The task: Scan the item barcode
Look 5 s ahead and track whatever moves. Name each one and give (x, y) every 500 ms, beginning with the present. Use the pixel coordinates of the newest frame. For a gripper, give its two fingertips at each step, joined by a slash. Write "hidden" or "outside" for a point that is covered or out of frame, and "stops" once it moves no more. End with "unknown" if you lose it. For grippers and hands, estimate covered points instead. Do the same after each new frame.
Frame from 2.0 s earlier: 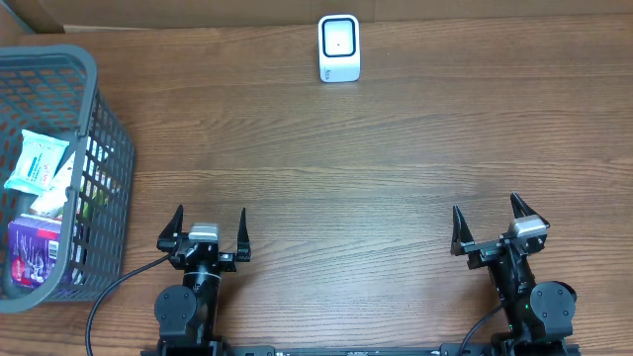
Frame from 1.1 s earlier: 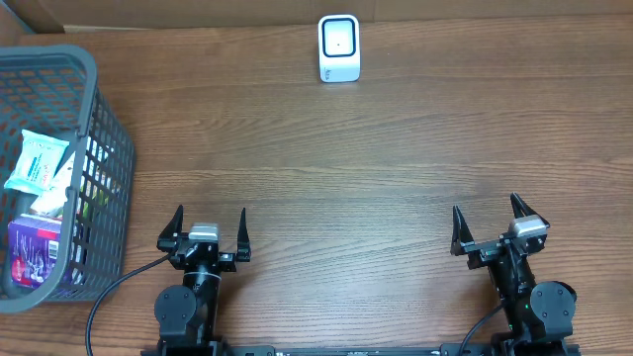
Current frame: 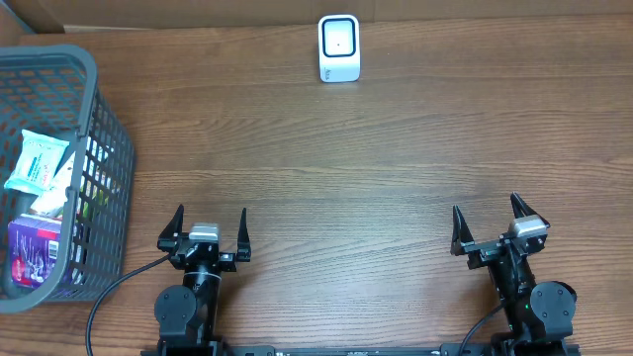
robot's left gripper: (185, 207)/(239, 210) (195, 207)/(248, 213) (180, 185)/(238, 192) (155, 120)/(222, 125) (10, 85)/(83, 62) outside/(39, 117) outside/(30, 174) (29, 260)/(64, 216) (35, 251)/(64, 211) (52, 259)/(63, 242) (54, 242)/(55, 241)

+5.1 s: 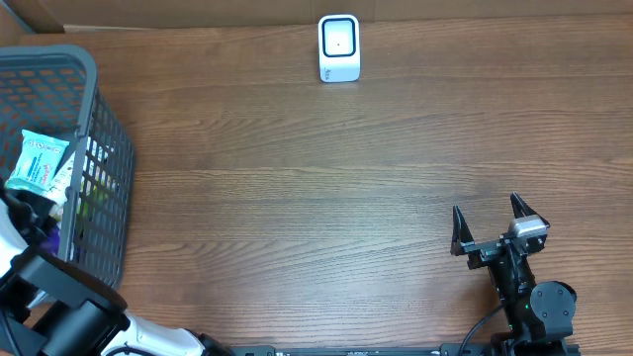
purple packet: (34, 247) (8, 136) (173, 150) (308, 162) (321, 167) stops
robot's left gripper: (43, 230)/(44, 228) (0, 110)/(1, 109) (233, 81)/(234, 81) (318, 163)/(325, 163) (296, 117)/(341, 114) (119, 68)/(178, 41) outside/(20, 117) (31, 206)/(54, 155) (75, 222)/(87, 182) (84, 225)/(92, 184) (80, 220)/(81, 205)

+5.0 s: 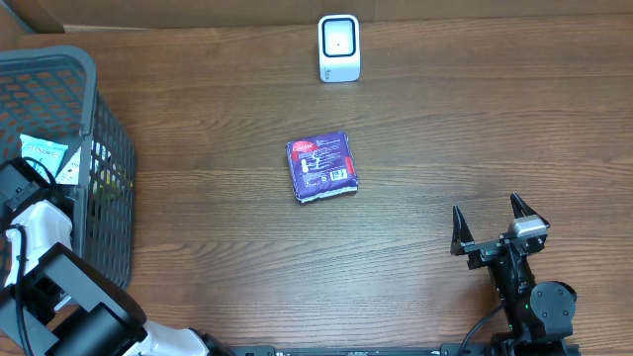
green pouch: (91, 188) (91, 175) (89, 150) (83, 100) (78, 51) (253, 102) (358, 154) (380, 173) stops
teal wipes pack: (36, 166) (44, 162) (49, 159) (49, 159) (49, 159) hidden (49, 159) (49, 159) (49, 159) (49, 159) hidden
robot's left gripper: (80, 220)/(82, 203) (86, 206)/(86, 205) (60, 168)/(61, 167) (1, 123)/(2, 122) (41, 67)/(41, 67) (237, 89)/(237, 89) (344, 134)/(344, 134) (361, 149)/(369, 151) (354, 136)/(366, 139) (288, 47)/(324, 53) (85, 50)/(137, 37)

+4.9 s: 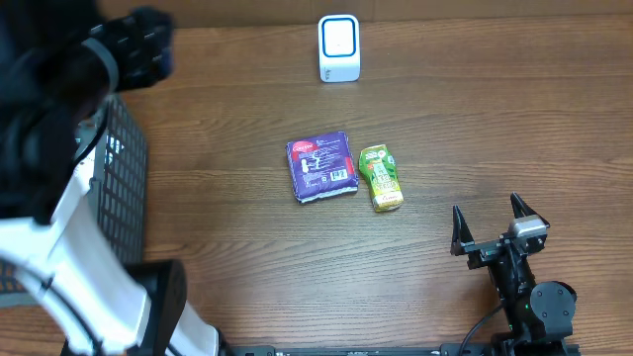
white tube with gold cap: (77, 178) (77, 178) (77, 178) (77, 178) (78, 177) (82, 174) (67, 144) (40, 96) (64, 69) (171, 91) (245, 128)
robot's left gripper: (110, 37)/(160, 27) (1, 136)/(38, 98) outside/(27, 111) (21, 160)/(65, 142) (53, 178)/(95, 170) (83, 182)/(89, 182) (91, 178)/(91, 178) (35, 96)/(35, 96) (30, 31)/(30, 31) (213, 78)/(213, 78) (262, 135)/(262, 135)

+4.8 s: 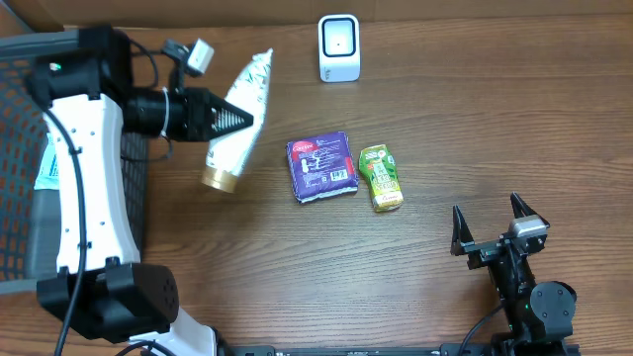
white tube with gold cap: (240, 122) (253, 138) (271, 165) (276, 187) (266, 192) stops
robot's left gripper: (249, 120)/(250, 120) (264, 140)/(264, 140) (265, 149)/(265, 149) (274, 173)/(295, 165) (219, 74)/(268, 69) (59, 76)/(106, 51) outside/(16, 82) (9, 138)/(65, 121) (15, 158)/(67, 146) (26, 157)/(75, 147) (30, 158)/(77, 148)

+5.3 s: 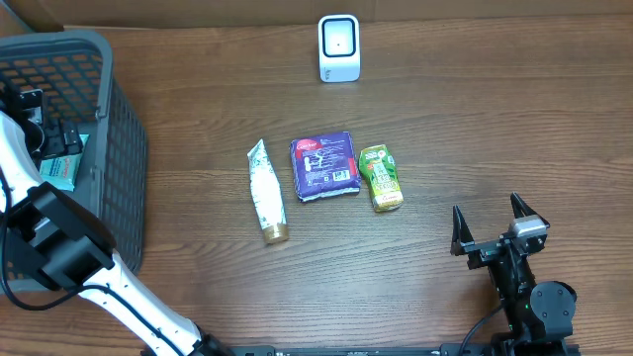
robot's left gripper: (32, 156)/(81, 146) (50, 157)/(91, 146) (19, 128)/(63, 109) (34, 146)/(71, 117) (57, 165)/(92, 140) (43, 178)/(92, 155) (38, 169)/(92, 160) (46, 165)/(96, 161) (36, 152)/(86, 150) (43, 155)/(92, 156) (48, 155)/(94, 151)

